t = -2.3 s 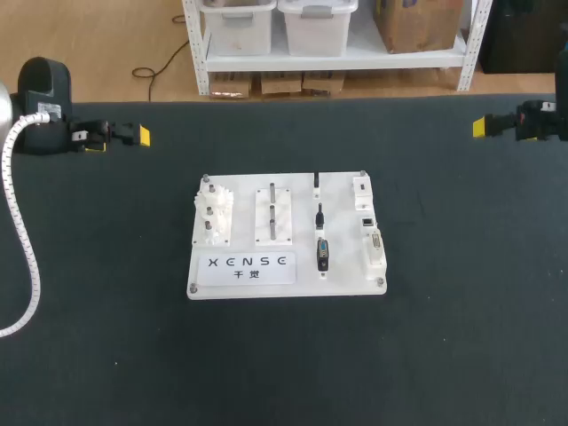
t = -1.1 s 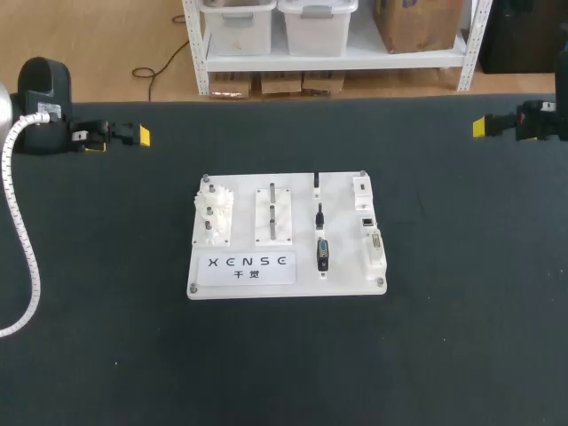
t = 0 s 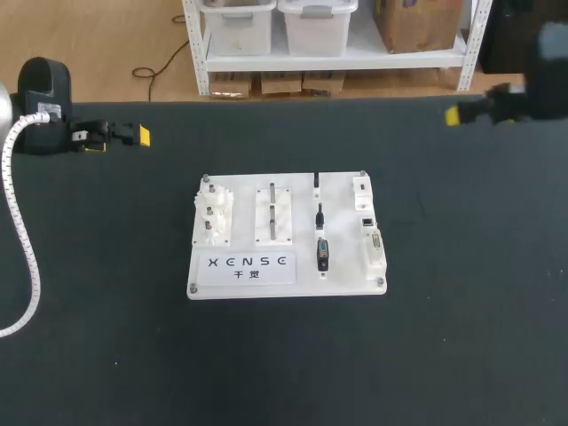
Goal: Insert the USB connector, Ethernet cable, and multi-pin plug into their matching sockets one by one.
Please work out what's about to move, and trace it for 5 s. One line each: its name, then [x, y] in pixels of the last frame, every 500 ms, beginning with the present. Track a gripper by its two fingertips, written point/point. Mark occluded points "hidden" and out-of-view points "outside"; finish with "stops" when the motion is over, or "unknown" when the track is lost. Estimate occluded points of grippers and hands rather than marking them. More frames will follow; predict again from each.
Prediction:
robot's right gripper: [454, 121]/[495, 120] [370, 129]/[416, 125] [319, 159]/[368, 155] [303, 179]/[353, 176] [294, 183]/[343, 180] [293, 184]/[341, 181] [291, 183]/[339, 179] [291, 181]/[339, 178] [296, 182]/[345, 179] [303, 182]/[333, 180] [310, 182]/[325, 181]

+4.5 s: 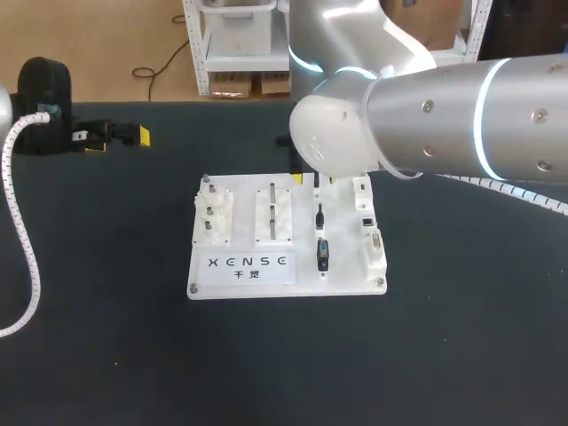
black USB connector: [316, 180] [316, 180] [317, 179] [319, 175] [325, 170] [343, 172] [362, 174] stops
robot's right gripper: [303, 182]/[333, 180] [310, 182]/[325, 181] [316, 180]/[320, 180] [316, 176]/[321, 176] [323, 168]/[328, 168] [351, 169]/[356, 169] [363, 175]/[368, 175] stops

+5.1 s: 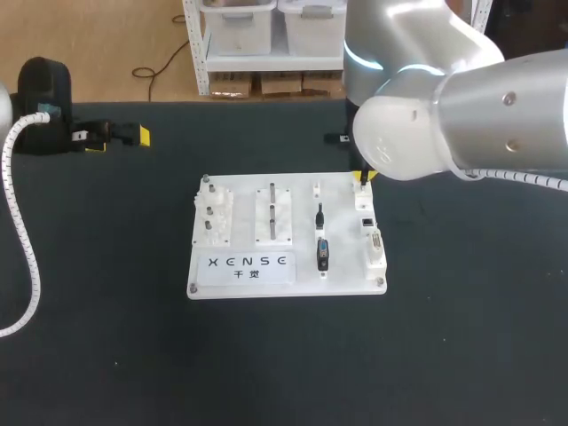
robot's right gripper: [363, 178]/[368, 178] [362, 177]/[367, 177] [364, 180]/[369, 180] [366, 184]/[371, 184] [342, 173]/[374, 171] [316, 181]/[368, 177] [308, 207]/[360, 200] [305, 220]/[356, 211] [304, 222]/[355, 214] stops

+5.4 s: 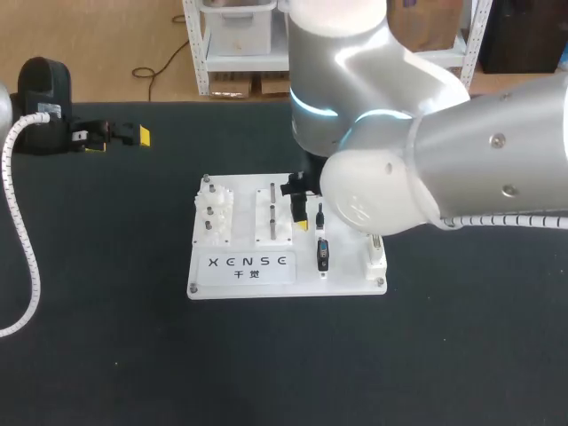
black Ethernet plug: [319, 217] [319, 217] [319, 217] [320, 217] [321, 217] [323, 217] [325, 210] [343, 202] [358, 207] [373, 211] [372, 209]
robot's right gripper: [308, 227]/[352, 219] [318, 226]/[347, 221] [318, 226]/[345, 223] [317, 221]/[341, 219] [321, 221]/[332, 220] [321, 221]/[329, 220] [322, 214]/[330, 213] [339, 207]/[347, 206] [368, 211]/[376, 210] stops

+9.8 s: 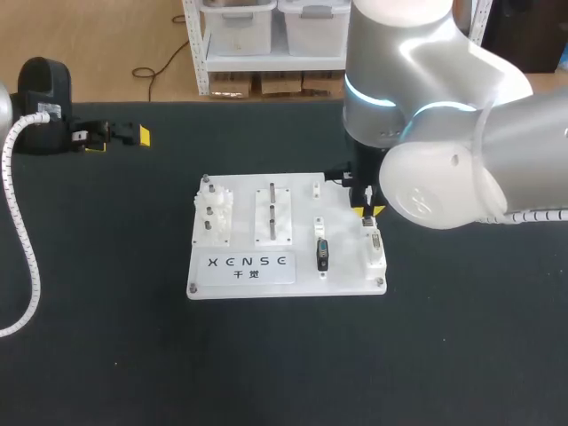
robot's right gripper: [365, 214]/[373, 213] [365, 213]/[373, 213] [368, 213]/[376, 213] [368, 216]/[376, 216] [372, 220]/[380, 220] [360, 213]/[386, 211] [329, 211]/[384, 204] [321, 230]/[376, 219] [308, 248]/[362, 233] [305, 258]/[358, 245] [305, 258]/[358, 248]

